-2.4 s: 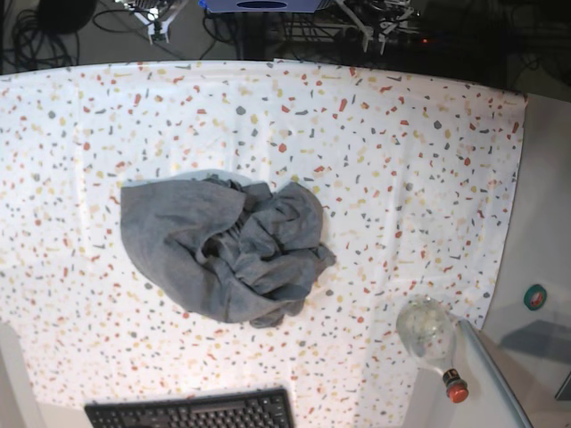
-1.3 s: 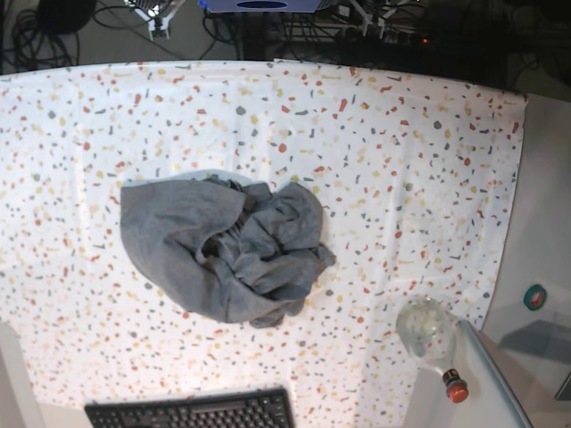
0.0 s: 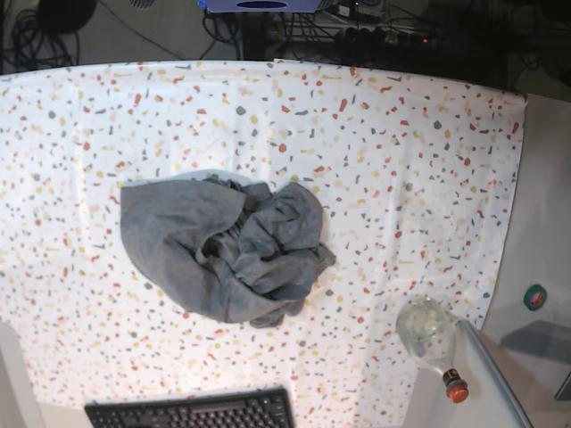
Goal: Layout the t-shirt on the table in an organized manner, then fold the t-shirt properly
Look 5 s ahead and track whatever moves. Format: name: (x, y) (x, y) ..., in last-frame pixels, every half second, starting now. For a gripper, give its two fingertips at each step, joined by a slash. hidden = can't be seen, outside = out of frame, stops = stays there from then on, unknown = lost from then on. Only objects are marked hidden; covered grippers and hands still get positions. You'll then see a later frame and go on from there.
grey t-shirt: (225, 246) (225, 246) (225, 246) (225, 246) (225, 246) (225, 246) (225, 246) (223, 247) (222, 245) (210, 239) (195, 232)
robot's left gripper: outside (448, 47)/(448, 47) (448, 120)/(448, 120) (485, 126)/(459, 134) (518, 136)/(490, 140) (517, 133)/(489, 136) (517, 141)/(489, 144) (503, 143)/(475, 146) (372, 197)/(372, 197) (333, 208)/(333, 208) (434, 179)/(434, 179)
robot's right gripper: outside (76, 23)/(76, 23) (93, 134)/(93, 134) (222, 198)/(195, 203) (280, 208)/(248, 211) (254, 212)/(222, 212) (248, 226)/(217, 227) (210, 222)/(209, 222) (148, 194)/(147, 193) (26, 227)/(25, 226) (28, 163)/(27, 163)

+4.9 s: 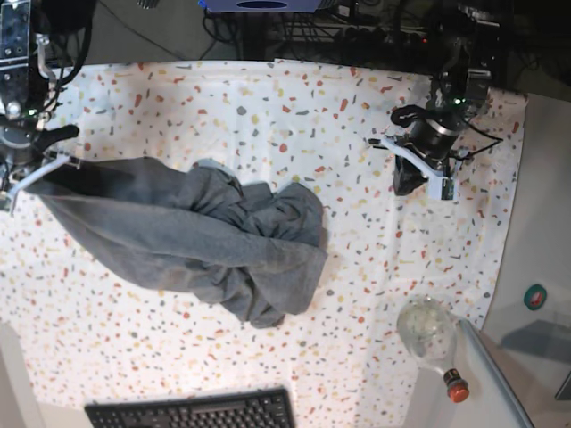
grey t-shirt: (198, 234) (184, 223) (181, 221) (180, 221) (165, 209) (147, 194) (131, 181) (129, 182) stops
robot's left gripper: (403, 190)/(403, 190) (499, 162)/(499, 162) (504, 148)/(488, 153) (505, 142)/(489, 147) (504, 149)/(488, 154) (471, 182)/(453, 185) (452, 191)/(434, 192) (478, 184)/(460, 186) (481, 183)/(464, 186) (481, 172)/(464, 175) (481, 173)/(464, 175)
robot's right gripper: (19, 183)/(18, 183) (81, 183)/(43, 178) (275, 238)/(238, 258) (278, 246)/(249, 268) (247, 236)/(246, 237) (134, 163)/(132, 164) (43, 172)/(42, 172) (42, 192)/(7, 193) (210, 151)/(176, 166) (228, 139)/(197, 155) (196, 170)/(195, 171)

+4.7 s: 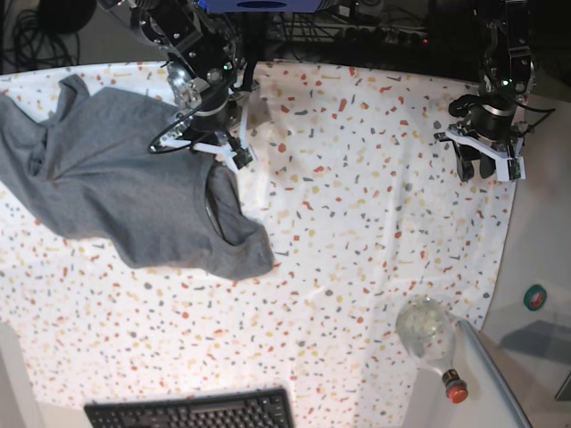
grey t-shirt: (128, 182) (127, 186) (105, 204) (77, 215) (74, 217) (75, 217) (75, 217) (74, 218) (74, 218) (88, 216) (155, 206)
robot's left gripper: (481, 173)/(464, 175) (482, 175)/(464, 177) (480, 172)/(462, 174) (474, 164)/(457, 166) (468, 165)/(451, 168) (467, 163)/(450, 166) (469, 163)/(452, 166) (367, 169)/(366, 169) (158, 209)/(157, 209) (234, 219)/(234, 219) (441, 179)/(441, 179)
robot's right gripper: (213, 148)/(203, 154) (158, 213)/(156, 214) (22, 327)/(20, 328) outside (57, 273)/(22, 279) (88, 261)/(54, 257) (65, 239)/(62, 239) (30, 241)/(29, 241) (38, 229)/(37, 229) (34, 218)/(33, 218) (68, 218)/(67, 218)

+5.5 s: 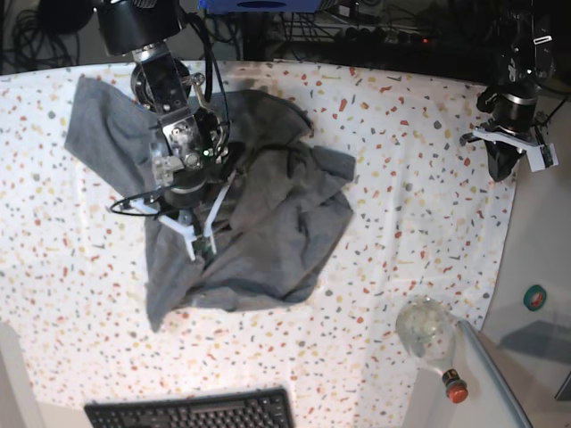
grey t-shirt: (222, 197) (216, 202) (204, 206) (183, 209) (162, 207) (157, 208) (163, 212) (182, 211) (220, 207) (230, 206) (224, 207)
robot's left gripper: (497, 175)/(497, 175) (468, 179)/(468, 179) (466, 180)/(466, 180) (382, 171)/(382, 171) (259, 163)/(259, 163) (366, 243)/(366, 243) (240, 222)/(240, 222) (213, 173)/(213, 173) (352, 206)/(352, 206) (373, 247)/(373, 247) (316, 191)/(316, 191)
robot's right gripper: (182, 218)/(181, 218) (166, 231)/(143, 233) (154, 219)/(154, 219) (42, 273)/(42, 273) outside outside (37, 278)/(37, 278) (36, 248)/(35, 248) (85, 272)/(85, 272) (115, 280)/(115, 280) (126, 262)/(100, 267)

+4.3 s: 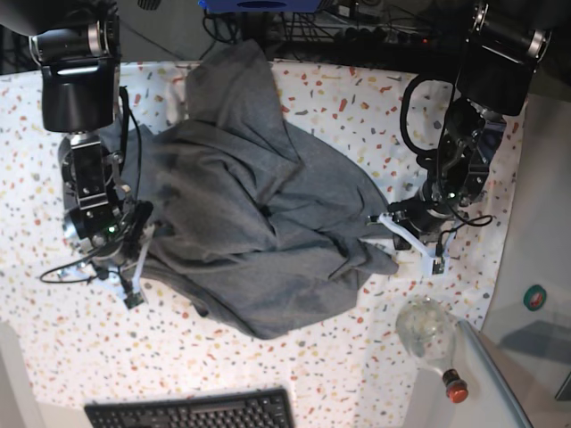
grey t-shirt: (233, 205) (227, 207) (221, 208) (190, 220) (159, 231) (153, 228) (153, 228) (153, 228) (153, 228) (154, 227) (155, 232)
robot's left gripper: (394, 237)/(394, 237) (321, 207)/(321, 207) (321, 188)/(321, 188) (340, 288)/(340, 288) (297, 290)/(297, 290) (374, 201)/(355, 204) (353, 166)/(322, 172) (330, 165)/(317, 166) (334, 164)/(334, 164) (339, 169)/(339, 169) (344, 168)/(343, 168)
robot's right gripper: (126, 266)/(126, 266) (127, 267)/(96, 276) (107, 261)/(105, 262) (21, 253)/(20, 253) outside outside outside outside (1, 167)/outside (13, 174)/outside (22, 157)/(13, 148)

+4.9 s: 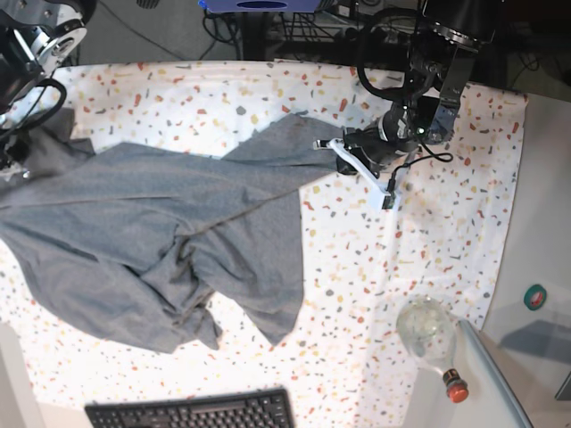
grey t-shirt: (154, 226) (158, 254) (145, 320) (122, 360) (138, 290) (161, 253) (165, 246) (165, 246) (170, 243) (179, 238) (186, 234)
robot's left gripper: (343, 167)/(342, 167) (367, 232)/(367, 232) outside outside (313, 226)/(312, 226) (329, 179)/(329, 179) (366, 173)/(321, 143) (324, 210)/(324, 210) (310, 227)/(310, 227) (341, 199)/(341, 199) (364, 187)/(364, 187)
robot's right gripper: (21, 163)/(7, 148) outside outside outside outside outside outside (10, 221)/(4, 219) (28, 238)/(28, 238) (57, 227)/(57, 226) outside

